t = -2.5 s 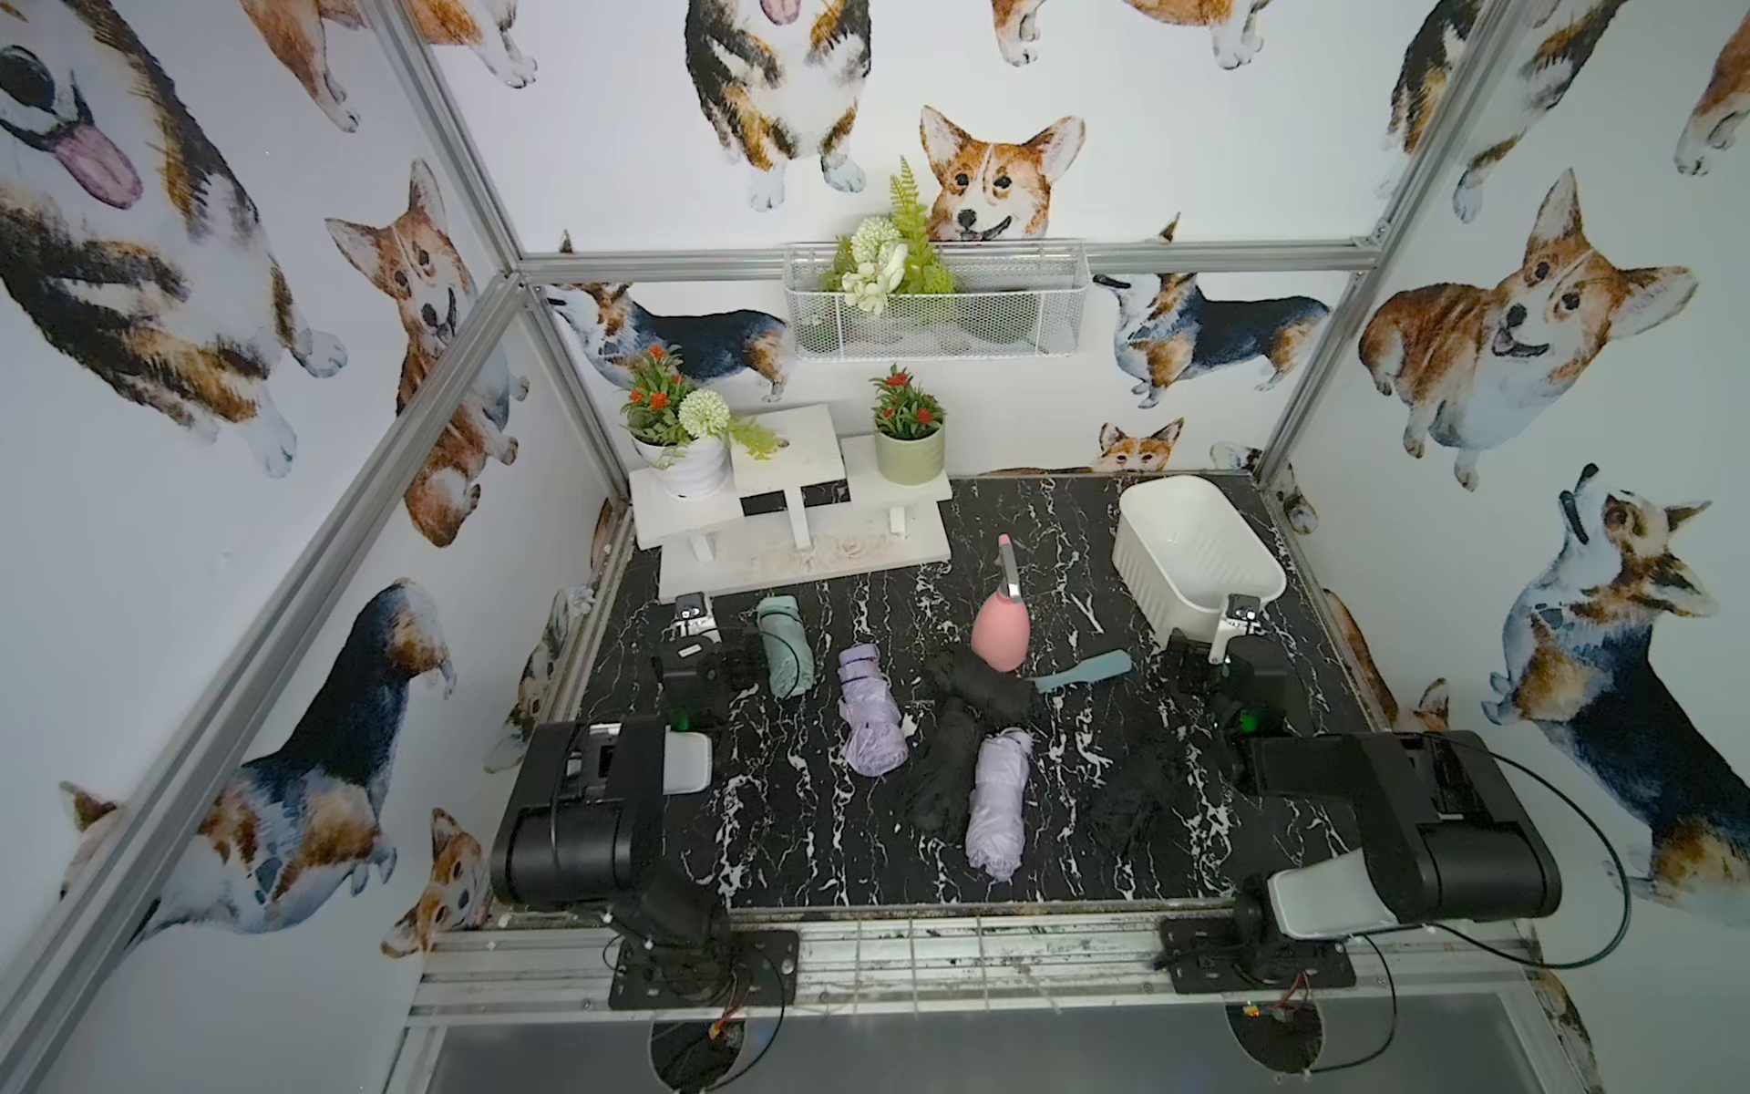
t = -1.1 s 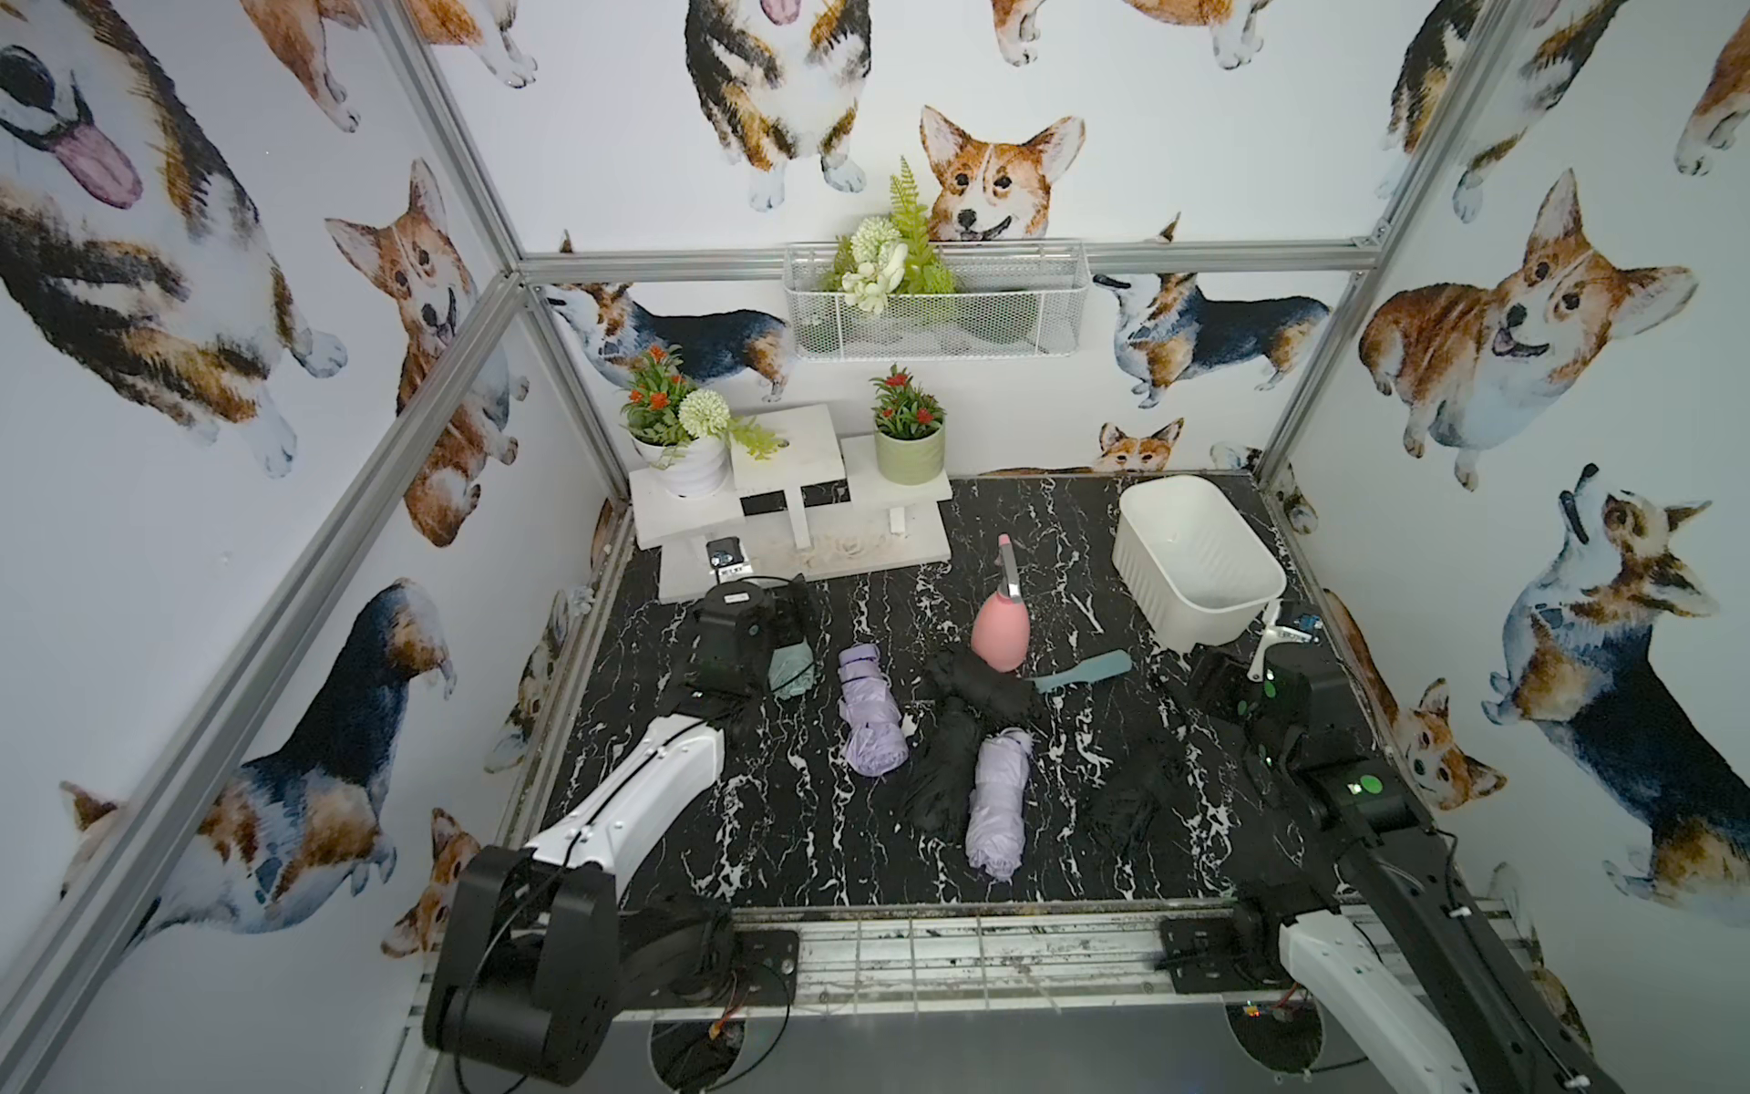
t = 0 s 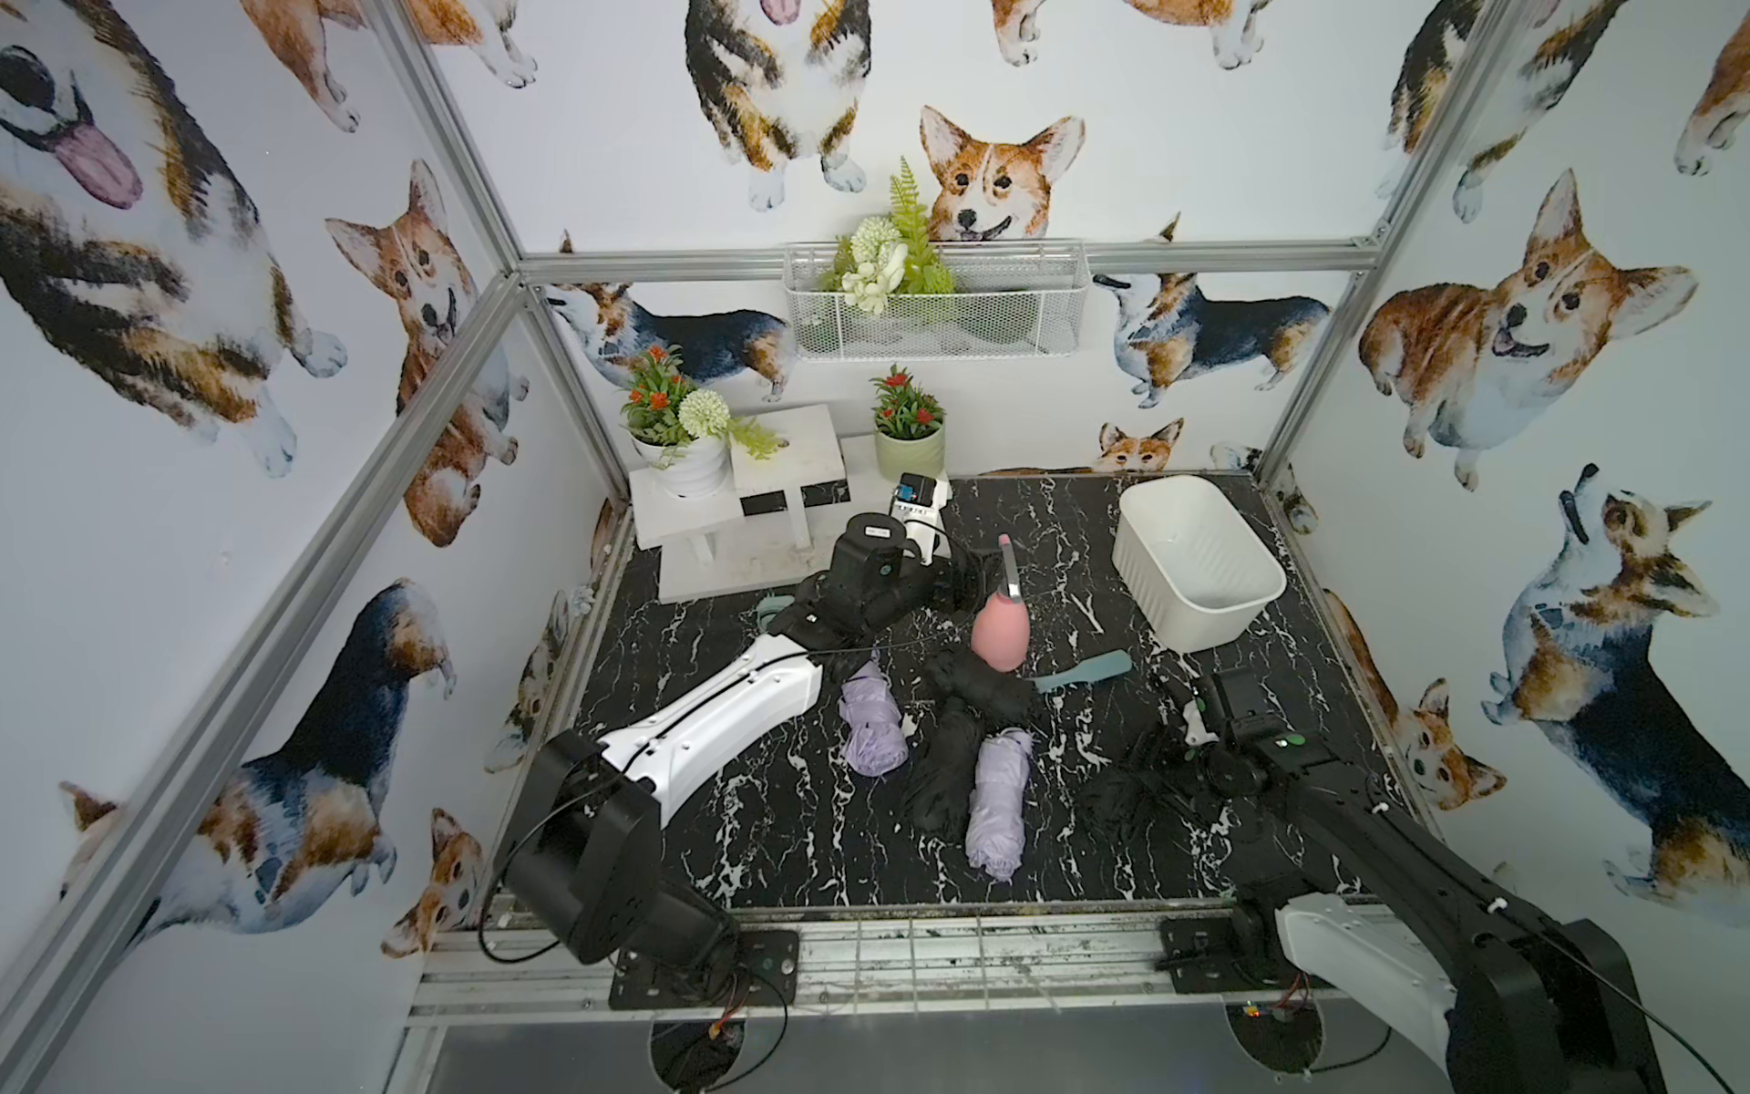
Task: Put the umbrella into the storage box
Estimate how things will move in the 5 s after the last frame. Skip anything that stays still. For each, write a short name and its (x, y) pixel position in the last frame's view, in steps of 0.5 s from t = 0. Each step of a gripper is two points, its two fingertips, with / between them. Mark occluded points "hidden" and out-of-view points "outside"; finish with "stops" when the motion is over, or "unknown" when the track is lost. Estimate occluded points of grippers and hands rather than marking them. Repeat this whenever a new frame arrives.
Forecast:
black folded umbrella: (1132, 790) (1148, 749) (1157, 637) (1113, 585) (1023, 580) (1025, 566) (1025, 563) (1031, 556) (1038, 542) (1040, 521) (1014, 503)
left gripper: (968, 558)/(987, 591) (998, 555)/(1009, 591) (990, 566)/(990, 607) (965, 531)/(954, 574) (949, 525)/(941, 572) (971, 558)/(960, 604) (990, 558)/(982, 602) (1006, 572)/(989, 609) (1016, 572)/(999, 601) (1013, 554)/(1006, 576) (990, 536)/(993, 555)
right gripper: (1127, 788)/(1157, 758) (1146, 763)/(1170, 736) (1151, 656)/(1173, 632) (1107, 604)/(1129, 580) (1023, 599)/(1045, 572) (1017, 588)/(1039, 563) (1017, 585)/(1039, 561) (1021, 580)/(1044, 555) (1025, 568)/(1052, 544) (1044, 563)/(1077, 529) (1121, 618)/(1159, 522)

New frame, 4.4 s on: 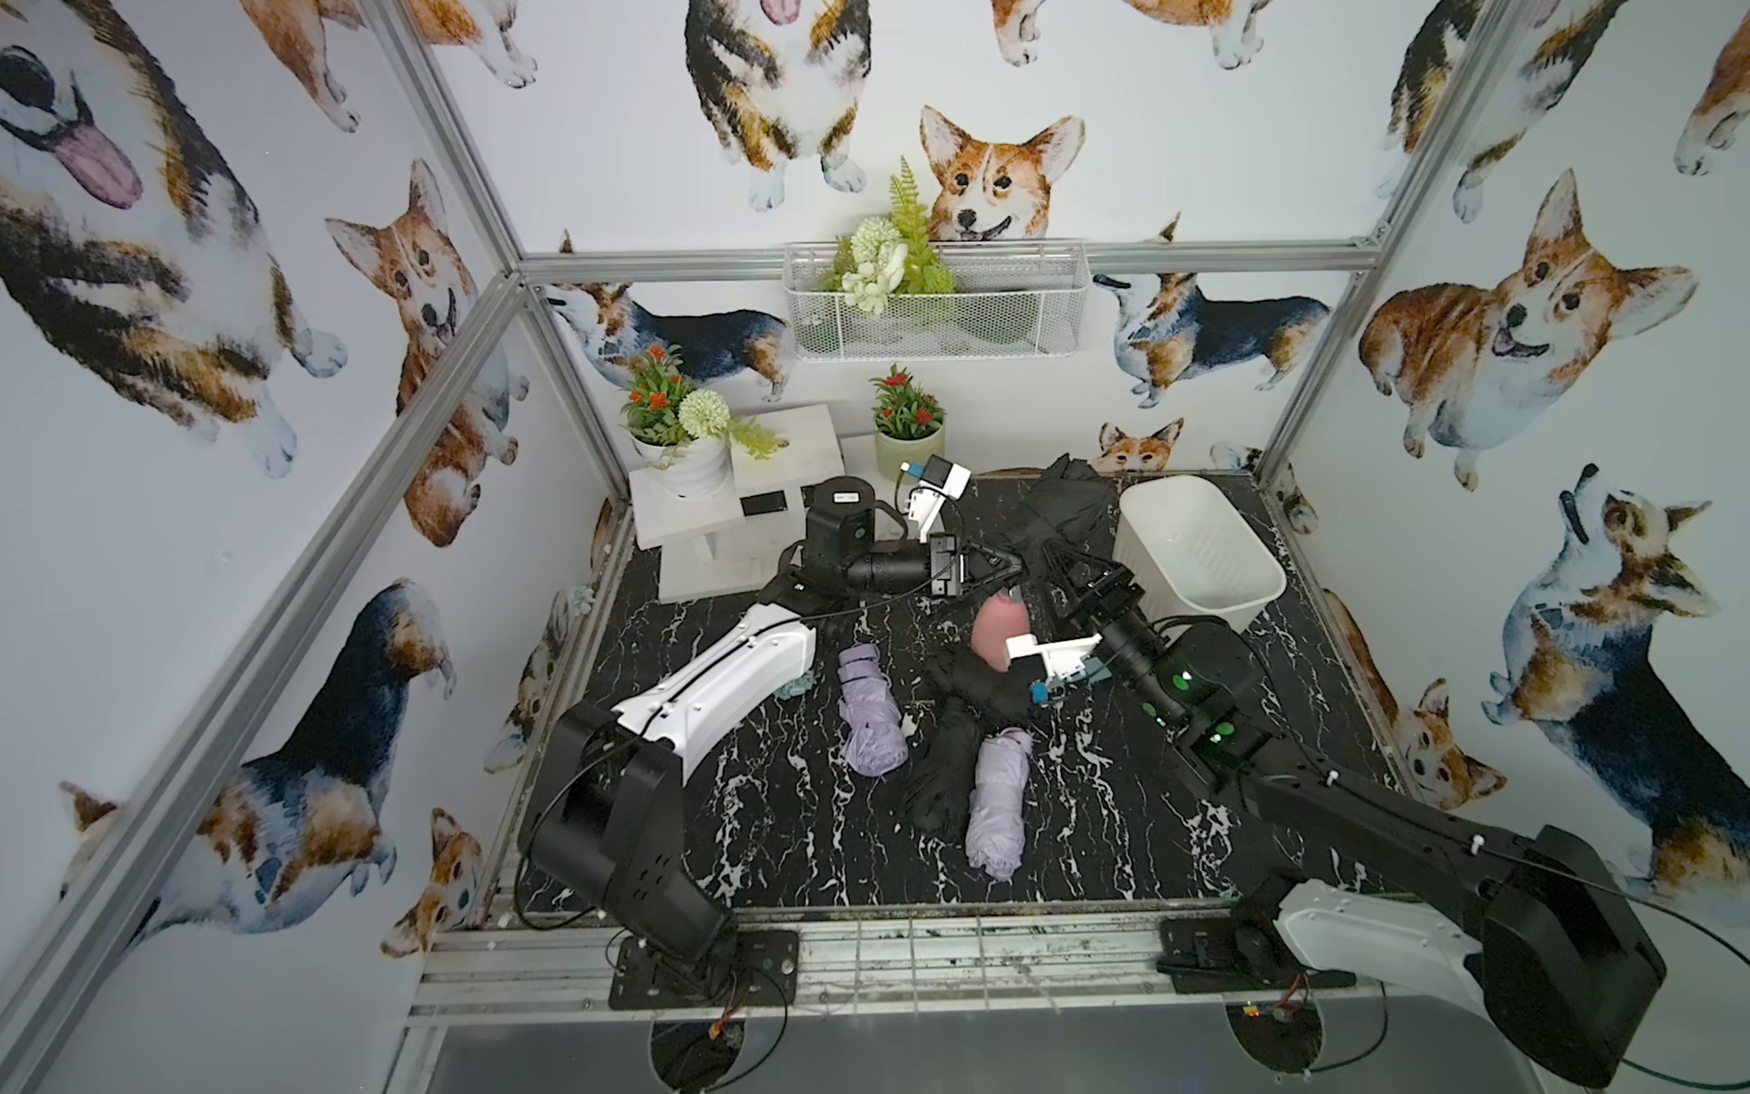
black folded umbrella: (1045, 525) (1019, 507) (1047, 519) (1090, 531) (1130, 531) (1189, 483) (1199, 461) (1217, 435) (1202, 488) (1184, 533) (1175, 552)
left gripper: (1017, 558)/(1009, 580) (994, 540)/(995, 559) (1018, 554)/(1019, 573) (1063, 565)/(1058, 584) (1077, 566)/(1061, 605) (1025, 576)/(1007, 622) (973, 584)/(959, 628) (970, 583)/(958, 627) (967, 581)/(956, 624) stops
right gripper: (1028, 552)/(1061, 531) (1106, 607)/(1143, 524) (1123, 587)/(1131, 516) (1115, 565)/(1126, 514) (1138, 552)/(1152, 516) (1182, 508)/(1202, 486) (1188, 488)/(1212, 472) (1206, 467)/(1229, 451) (1193, 502)/(1217, 488) (1176, 532)/(1202, 519) (1165, 545)/(1196, 533)

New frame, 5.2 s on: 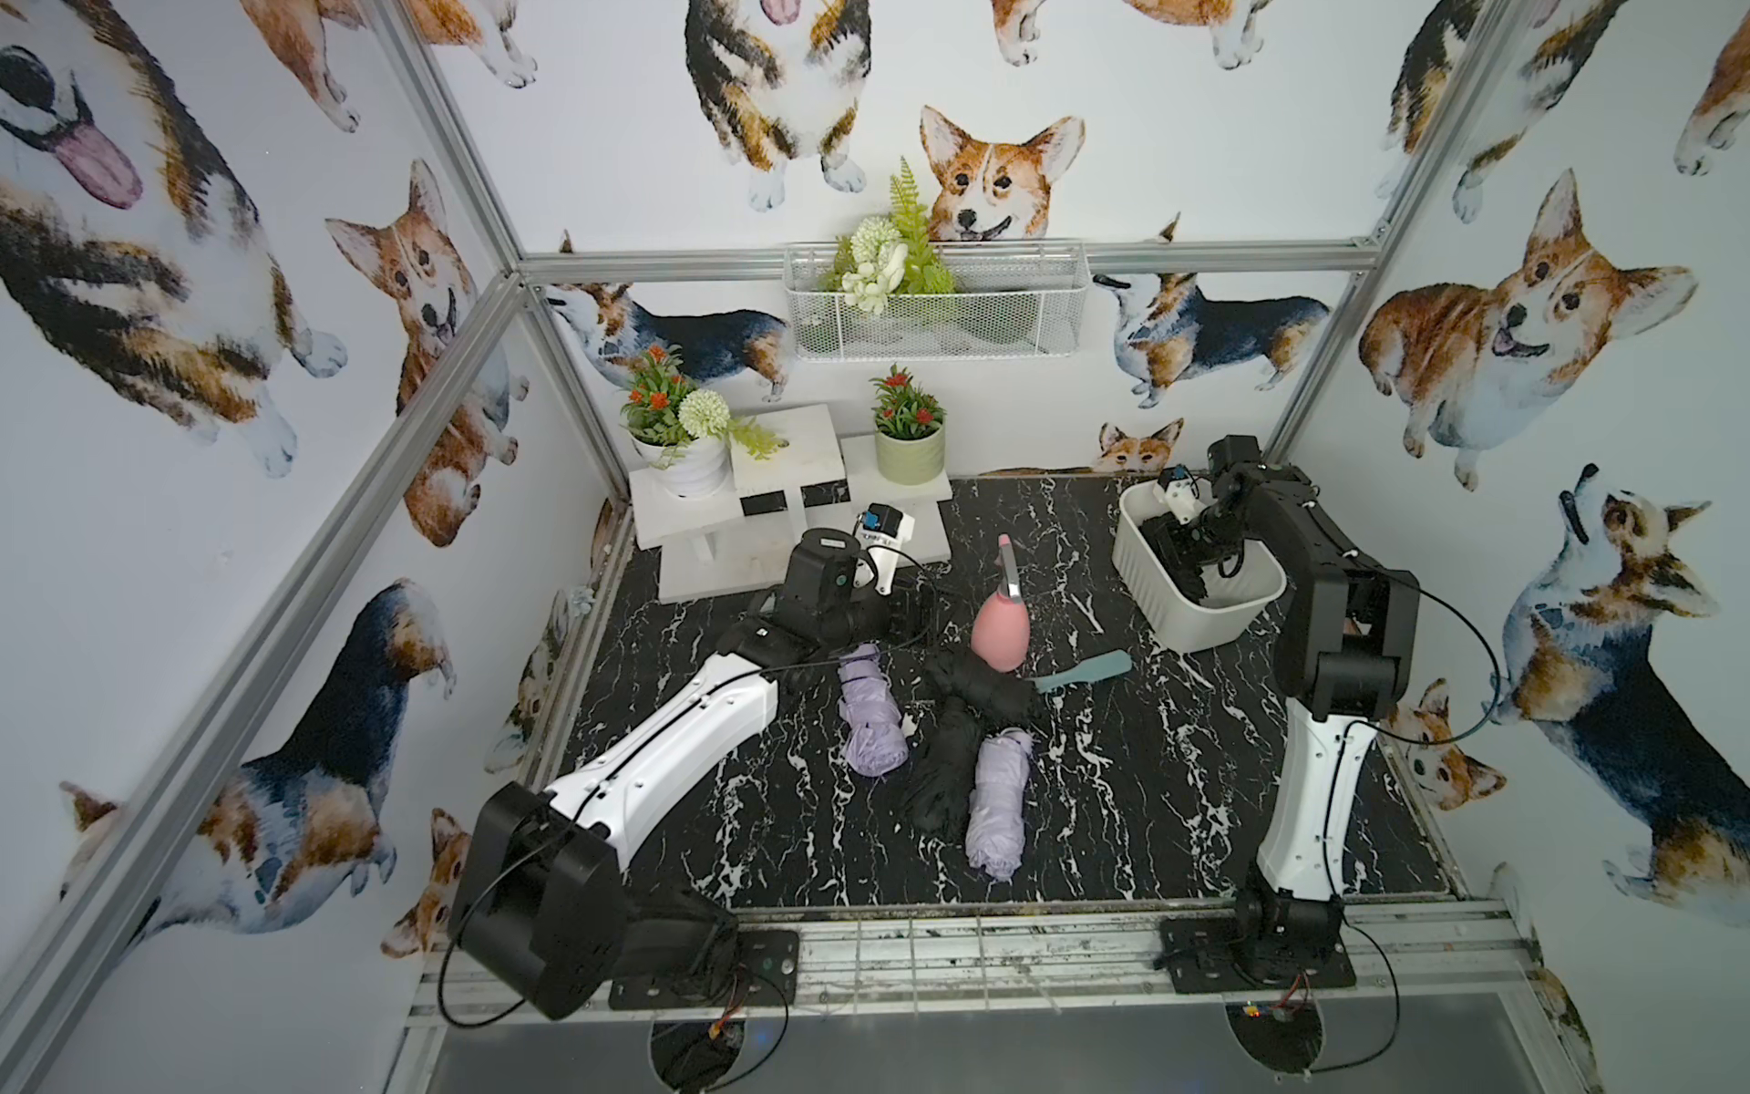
black folded umbrella: (946, 769) (946, 769) (946, 769) (947, 769) (946, 764) (922, 731) (911, 668) (906, 618) (927, 618) (954, 622) (965, 637)
left gripper: (954, 593)/(949, 637) (920, 623)/(919, 667) (932, 669)/(927, 712) (974, 723)/(948, 761) (970, 735)/(938, 759) (940, 706)/(917, 731) (920, 637)/(907, 665) (910, 583)/(904, 613) (932, 583)/(927, 613) (963, 577)/(955, 611) (976, 572)/(965, 615)
right gripper: (1162, 550)/(1195, 539) (1183, 541)/(1188, 511) (1121, 616)/(1122, 576) (1100, 675)/(1103, 639) (1105, 685)/(1108, 648) (1094, 690)/(1097, 653) (1025, 680)/(1031, 637) (968, 671)/(978, 621) (957, 659)/(976, 610) (960, 661)/(984, 623) (960, 665)/(982, 635)

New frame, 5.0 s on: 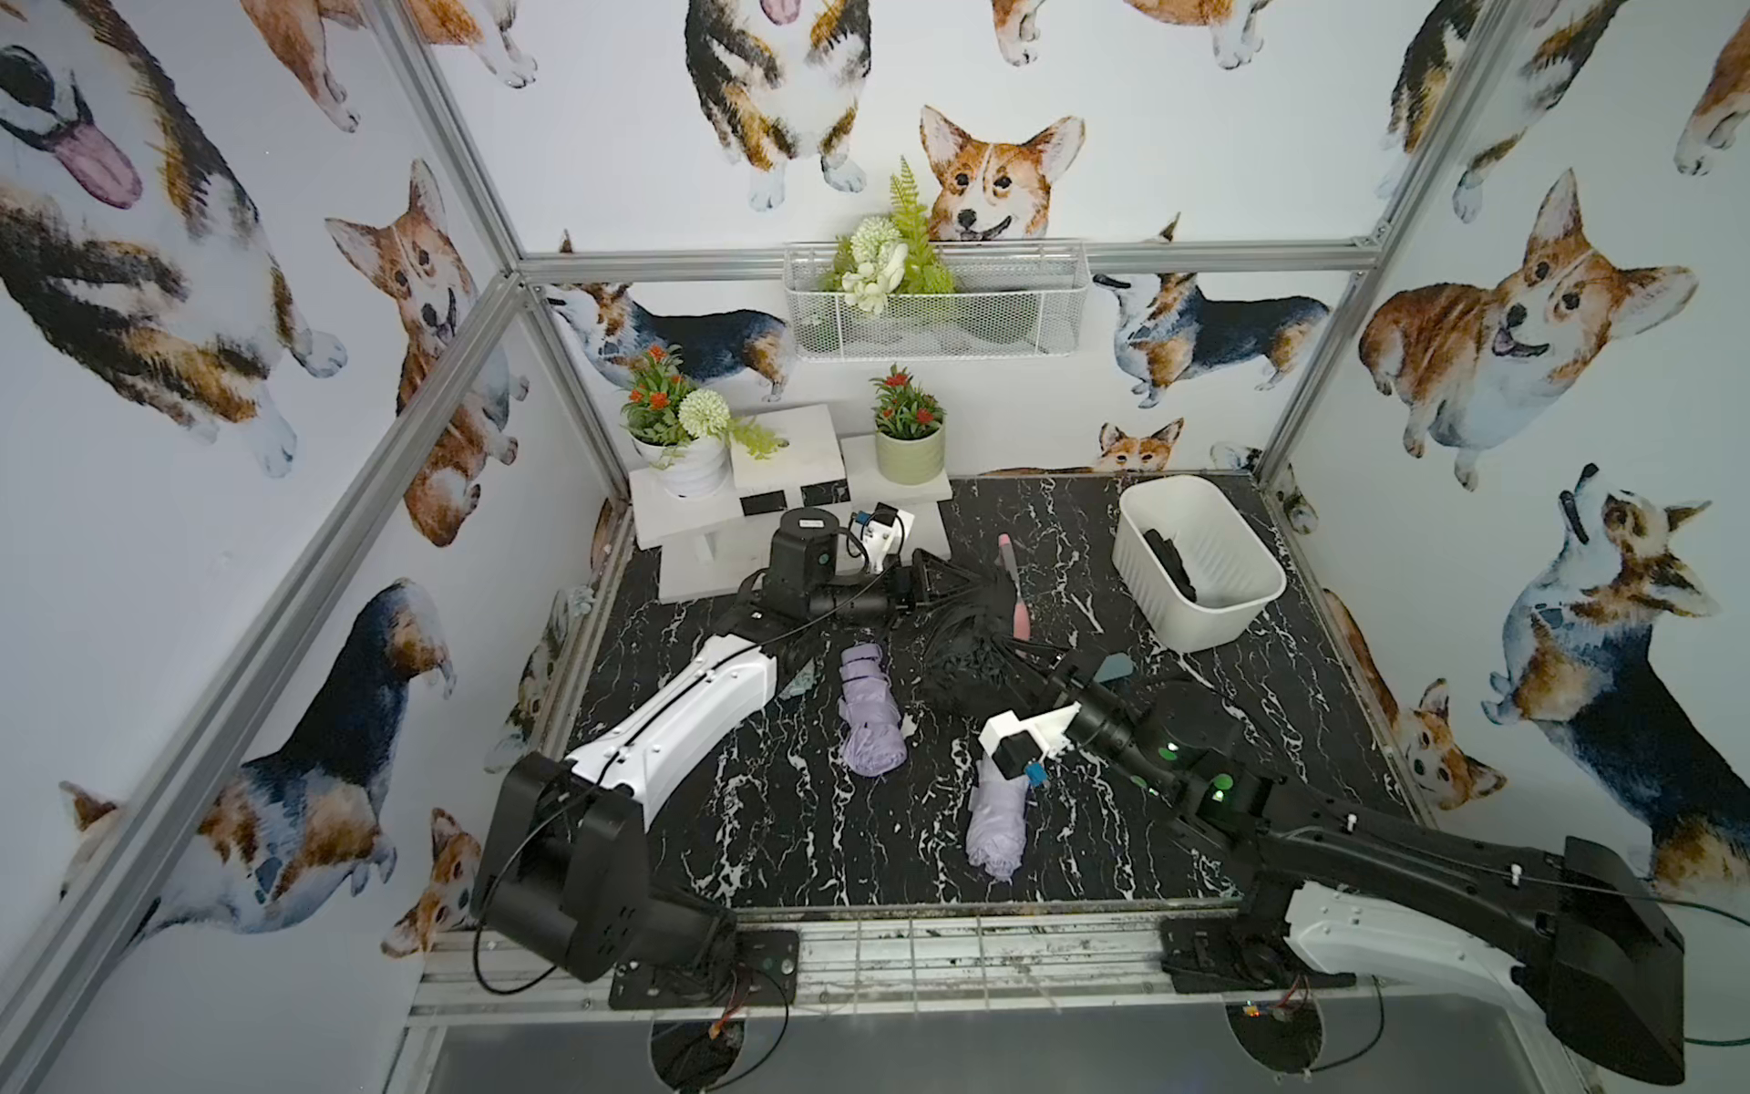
black folded umbrella: (965, 637) (1143, 514) (1209, 454) (1206, 519) (1203, 547) (1198, 557) stops
lavender folded umbrella: (1001, 801) (1001, 801) (1001, 801) (1001, 801) (1001, 801) (1001, 801) (1001, 801) (1001, 801) (993, 794) (974, 776) (954, 758)
left gripper: (976, 572)/(965, 615) (908, 572)/(897, 613) (913, 632)/(913, 676) (920, 637)/(920, 681) (924, 636)/(924, 680) (934, 648)/(931, 691) (961, 686)/(950, 727) (1005, 734)/(980, 767) (1020, 758)/(989, 784) (994, 744)/(966, 768) (968, 730)/(943, 752)
right gripper: (960, 665)/(982, 635) (1127, 531)/(1157, 514) (1195, 484)/(1222, 465) (1191, 519)/(1222, 505) (1185, 531)/(1222, 520) (1182, 548)/(1209, 525) (1175, 590)/(1179, 549) (1146, 628)/(1151, 589) (1110, 662)/(1118, 624) (1062, 691)/(1077, 653) (1014, 719)/(1036, 681)

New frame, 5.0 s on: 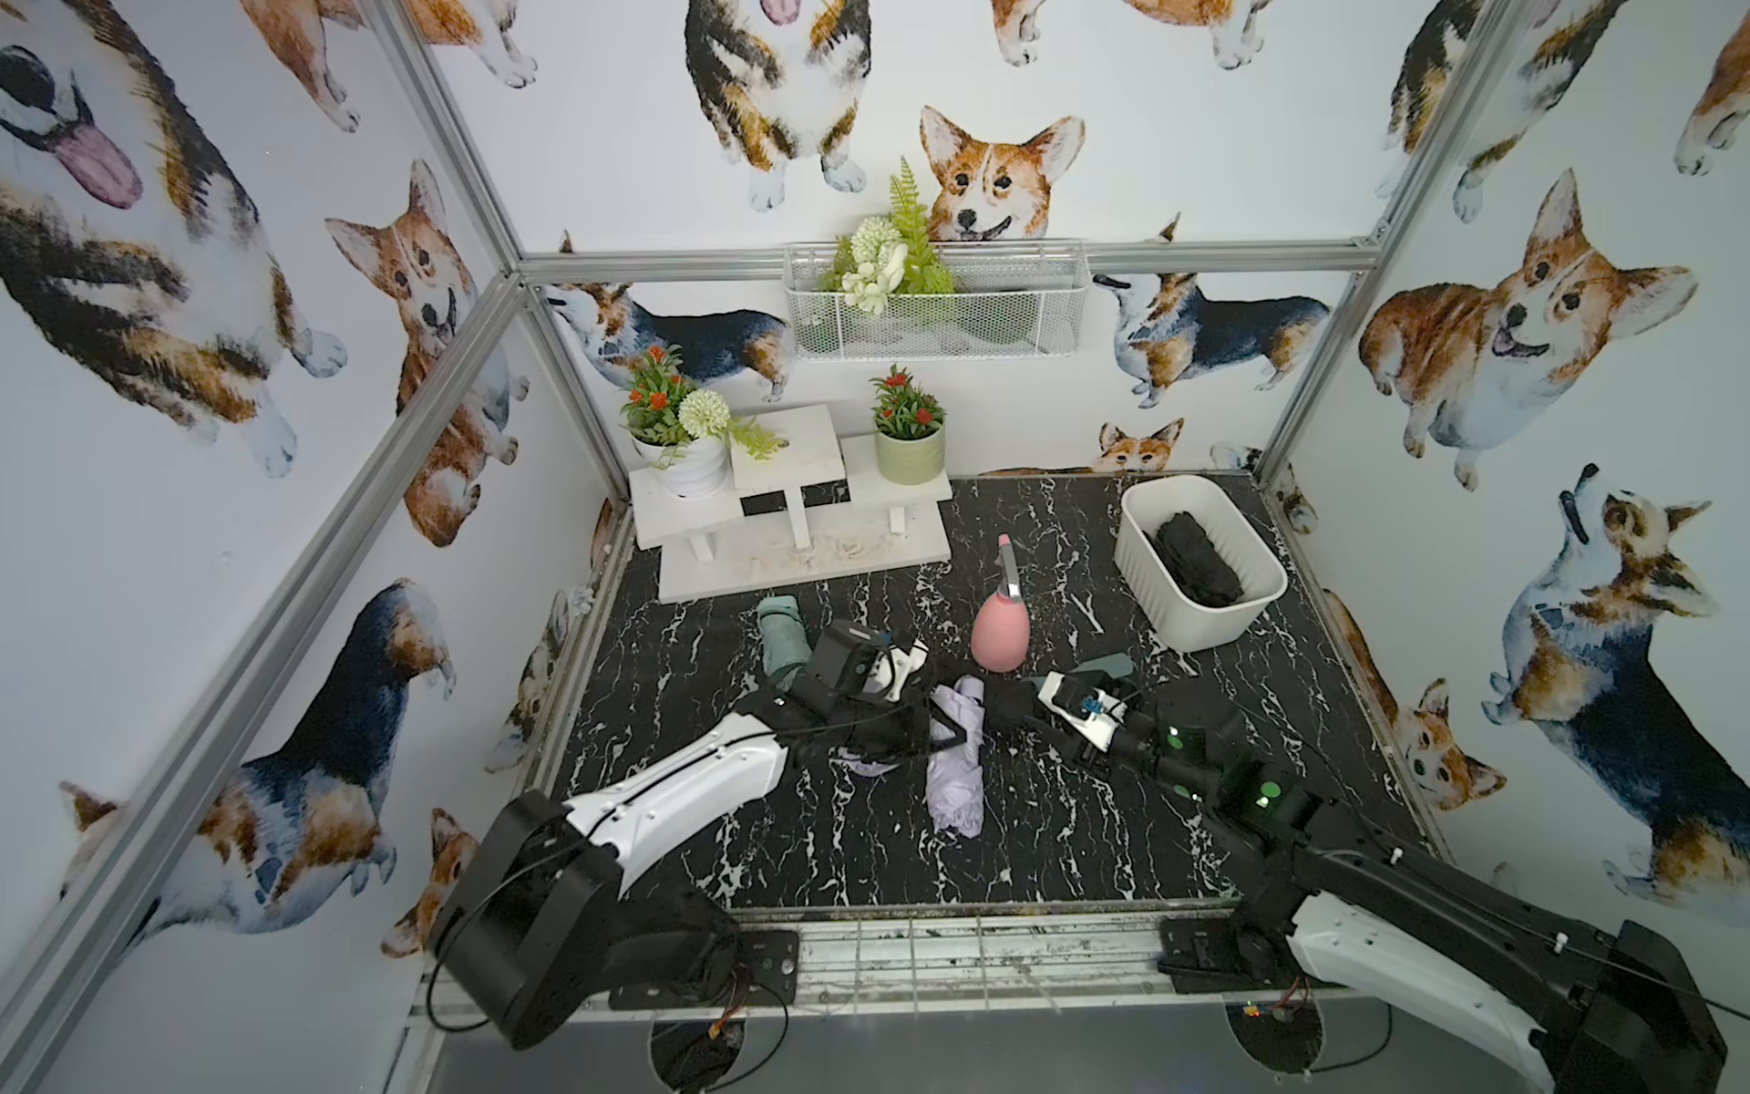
lavender folded umbrella: (954, 758) (956, 724) (958, 690) (992, 645) (1072, 581) (1152, 518) (1195, 517) (1196, 544) stops
left gripper: (968, 730)/(943, 752) (968, 696)/(947, 718) (968, 661)/(950, 685) (959, 642)/(943, 670) (935, 648)/(923, 682) (912, 654)/(902, 695) (918, 674)/(909, 718) (936, 678)/(925, 721) (943, 680)/(930, 723) (957, 699)/(931, 739) (971, 719)/(932, 755)
right gripper: (1014, 719)/(1036, 681) (991, 716)/(1008, 678) (968, 713)/(980, 675) (985, 687)/(996, 652) (1062, 628)/(1081, 600) (1139, 568)/(1166, 549) (1181, 533)/(1211, 517) (1177, 533)/(1212, 523) (1171, 548)/(1209, 537) (1163, 565)/(1186, 542) (1154, 583)/(1162, 547)

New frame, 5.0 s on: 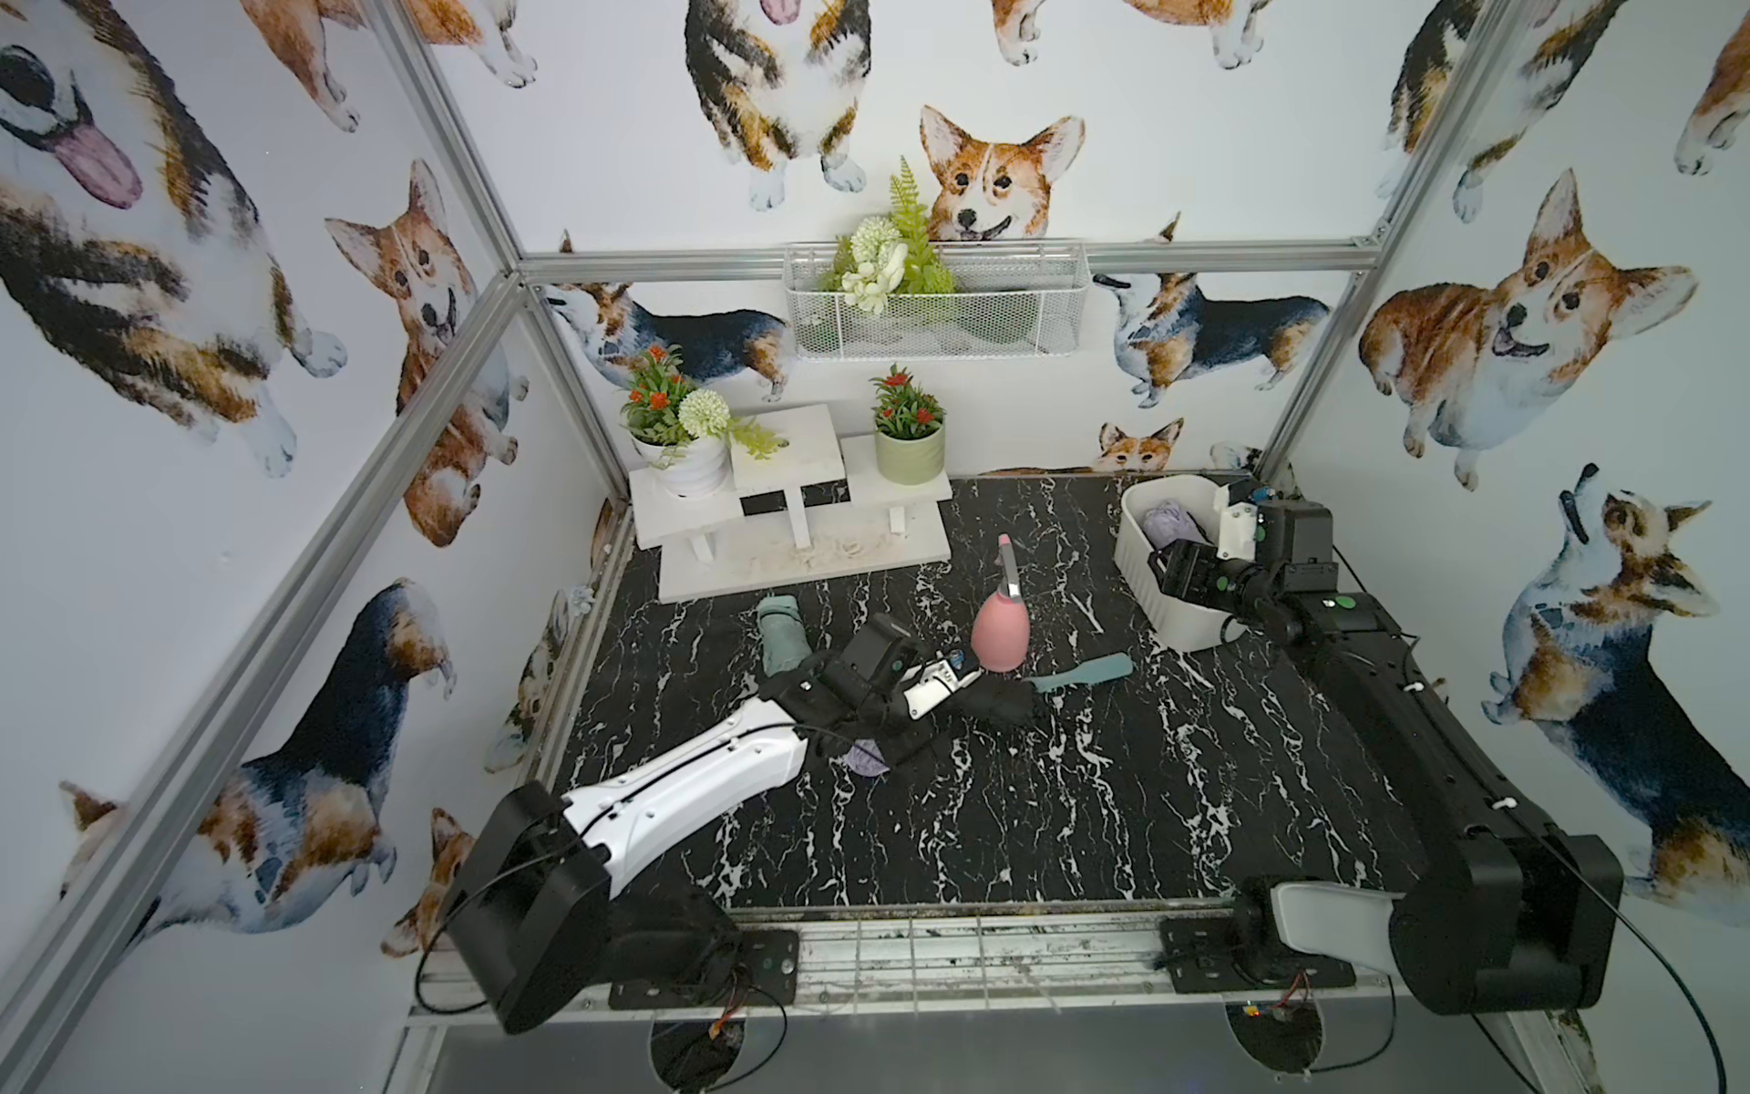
compact black folded umbrella: (984, 695) (984, 695) (985, 696) (989, 701) (983, 700) (974, 684) (965, 678) (968, 670) (992, 622) (1015, 573) (1173, 520)
left gripper: (971, 719)/(932, 755) (986, 701)/(957, 737) (999, 687)/(978, 722) (999, 689)/(983, 722) (990, 686)/(977, 719) (976, 670)/(968, 703) (957, 665)/(949, 697) (949, 656)/(941, 689) (920, 634)/(902, 666) (892, 612)/(864, 642) (859, 607)/(834, 640)
right gripper: (1154, 583)/(1162, 547) (1146, 580)/(1154, 544) (1140, 577)/(1148, 542) (1140, 585)/(1148, 549) (1128, 625)/(1130, 588) (1064, 673)/(1050, 640) (1014, 695)/(1009, 659) (998, 692)/(1001, 656) (1015, 648)/(1023, 615) (1033, 605)/(1046, 574) (1184, 561)/(1206, 539)

